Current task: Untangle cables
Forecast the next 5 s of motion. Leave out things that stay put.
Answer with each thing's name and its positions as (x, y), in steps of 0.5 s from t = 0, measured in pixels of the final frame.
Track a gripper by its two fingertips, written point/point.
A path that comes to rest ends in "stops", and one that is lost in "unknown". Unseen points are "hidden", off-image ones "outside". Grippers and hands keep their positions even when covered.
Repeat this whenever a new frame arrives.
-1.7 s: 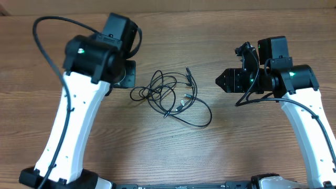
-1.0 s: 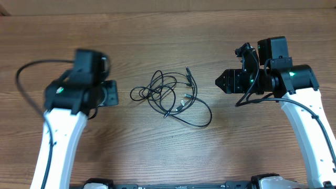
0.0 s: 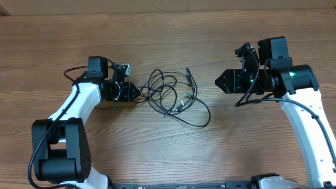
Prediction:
black cable with silver plugs: (170, 97) (172, 77) (185, 75) (191, 72) (177, 69) (173, 75) (176, 78) (194, 83) (227, 92) (218, 92) (214, 90)
thin black cable with white tag: (166, 91) (171, 80) (182, 76) (186, 77) (178, 75) (175, 79) (176, 82) (187, 86) (208, 92) (197, 90) (194, 88)
robot's left gripper: (136, 94)/(140, 94) (145, 65)/(145, 65) (175, 49)/(175, 49) (185, 53)/(185, 53) (175, 54)/(175, 54) (162, 52)/(162, 52) (169, 57)/(169, 57) (159, 54)/(159, 54) (109, 41)/(109, 41) (109, 43)/(121, 44) (137, 49)/(154, 55)
robot's right gripper: (218, 84)/(233, 83) (214, 79)/(231, 78) (202, 70)/(216, 67) (190, 76)/(201, 73) (210, 78)/(210, 78) (180, 69)/(188, 67) (172, 73)/(176, 71) (200, 84)/(200, 84) (235, 84)/(235, 84) (191, 73)/(191, 73) (211, 85)/(218, 86)

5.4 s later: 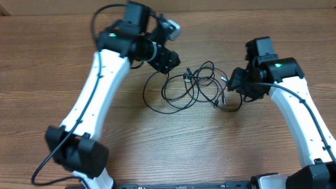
black cable with silver plugs: (213, 88) (213, 88) (213, 88) (208, 80) (189, 58) (191, 69) (196, 73) (207, 77) (217, 93) (223, 109) (223, 108)
thin black cable with white tag: (194, 87) (194, 87) (194, 87) (196, 81) (191, 63) (195, 74) (195, 78) (202, 79) (215, 90) (223, 100) (224, 97)
robot's left gripper: (165, 52)/(180, 63) (180, 65)/(191, 79) (180, 79)/(185, 85) (183, 69)/(183, 69) (186, 42)/(187, 43) (185, 49)/(185, 49) (205, 51)/(205, 51) (188, 39)/(188, 39) (146, 26)/(146, 26) (141, 29)/(142, 30) (159, 32)/(170, 41)
robot's right gripper: (231, 87)/(244, 91) (234, 87)/(246, 93) (234, 88)/(246, 94) (227, 83)/(241, 89) (208, 69)/(221, 73) (199, 71)/(205, 70) (201, 69)/(202, 69) (220, 84)/(220, 84) (245, 86)/(245, 86) (221, 80)/(222, 81) (243, 89)/(251, 94)

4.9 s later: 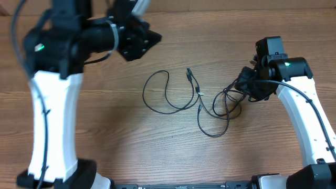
black cable with silver plugs: (223, 108) (225, 105) (222, 103) (222, 103) (222, 103) (222, 103) (221, 103) (218, 95) (215, 81) (220, 80) (234, 82)
thin black cable with white tag: (223, 99) (229, 92) (226, 88) (226, 88) (226, 88) (226, 88) (225, 89) (221, 87) (216, 82) (218, 84) (226, 88)
robot's left gripper: (150, 29)/(161, 38) (188, 52)/(200, 63) (199, 77)/(210, 87) (209, 80)/(218, 91) (207, 84)/(215, 95) (210, 89)/(214, 95) (211, 93)/(212, 94) (210, 83)/(210, 83) (217, 52)/(217, 53) (228, 57)/(228, 57) (215, 49)/(215, 49)
robot's right gripper: (238, 88)/(247, 92) (255, 91)/(278, 108) (256, 92)/(280, 109) (256, 93)/(280, 110) (256, 94)/(280, 111) (256, 94)/(280, 111) (256, 94)/(280, 111) (256, 91)/(279, 108) (237, 84)/(259, 98) (216, 74)/(233, 82) (233, 76)/(253, 93)

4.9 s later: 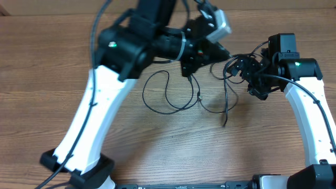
black cable with silver plugs: (234, 79) (234, 96) (232, 95) (226, 98) (225, 119) (224, 123) (226, 121) stops
thin black cable with white tag: (226, 86) (229, 96) (220, 94) (221, 95) (232, 104) (232, 109) stops
robot's left gripper: (226, 55)/(226, 56) (162, 32)/(162, 33) (158, 35)/(162, 38) (175, 54)/(180, 57) (177, 56)/(183, 60) (179, 57)/(186, 62) (193, 65)/(204, 77) (176, 83)/(197, 93) (148, 93)/(175, 103) (137, 76)/(164, 76) (155, 85)/(170, 85)
robot's right gripper: (230, 73)/(249, 89) (225, 74)/(244, 86) (198, 91)/(209, 87) (219, 88)/(243, 96) (235, 126)/(265, 135) (221, 121)/(248, 127) (256, 99)/(279, 118) (267, 101)/(290, 121) stops

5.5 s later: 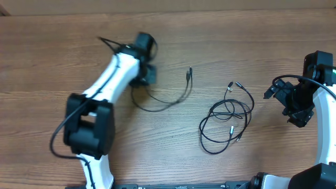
short black cable: (163, 92) (67, 83) (42, 84) (50, 90) (51, 104) stops
black cable with silver plugs: (226, 121) (226, 121) (226, 121) (226, 121) (226, 121) (226, 121) (226, 121) (226, 121) (226, 121) (226, 121) (213, 112)
thin black cable with white tag: (233, 110) (233, 110) (233, 110) (233, 110) (233, 110) (233, 110) (233, 110) (233, 110) (233, 110) (233, 109) (220, 88)
robot's left gripper: (147, 83)/(147, 83) (28, 55)/(28, 55) (38, 64)/(38, 64) (36, 65)/(37, 64) (22, 73)/(50, 57) (49, 62)/(74, 46) (144, 49)/(166, 58) (198, 74)/(210, 94) (221, 95)/(226, 118) (222, 102)/(226, 113) (215, 72)/(215, 72)

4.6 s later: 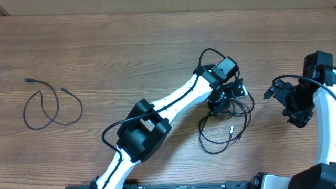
black cable with silver plugs: (226, 121) (210, 109) (196, 85) (202, 84) (208, 85) (208, 91) (203, 109) (209, 129) (213, 134) stops
thin black cable with white tag: (233, 109) (216, 83) (212, 67) (218, 66) (222, 65) (220, 64) (207, 83) (202, 117) (202, 126) stops
robot's left gripper: (222, 106)/(223, 108) (216, 58)/(216, 58) (226, 45)/(226, 45) (227, 44)/(227, 44) (246, 40)/(246, 40) (230, 25)/(230, 26) (184, 2)/(184, 2) (160, 20)/(160, 20) (149, 47)/(159, 49) (188, 85)/(205, 99) (207, 117)/(209, 139)
robot's right gripper: (266, 101)/(289, 121) (257, 93)/(279, 111) (228, 84)/(245, 92) (222, 72)/(238, 77) (221, 73)/(237, 79) (204, 89)/(222, 93) (206, 103)/(227, 108) (201, 100)/(220, 104) (224, 103)/(248, 114) (267, 102)/(287, 123) (268, 101)/(287, 123)

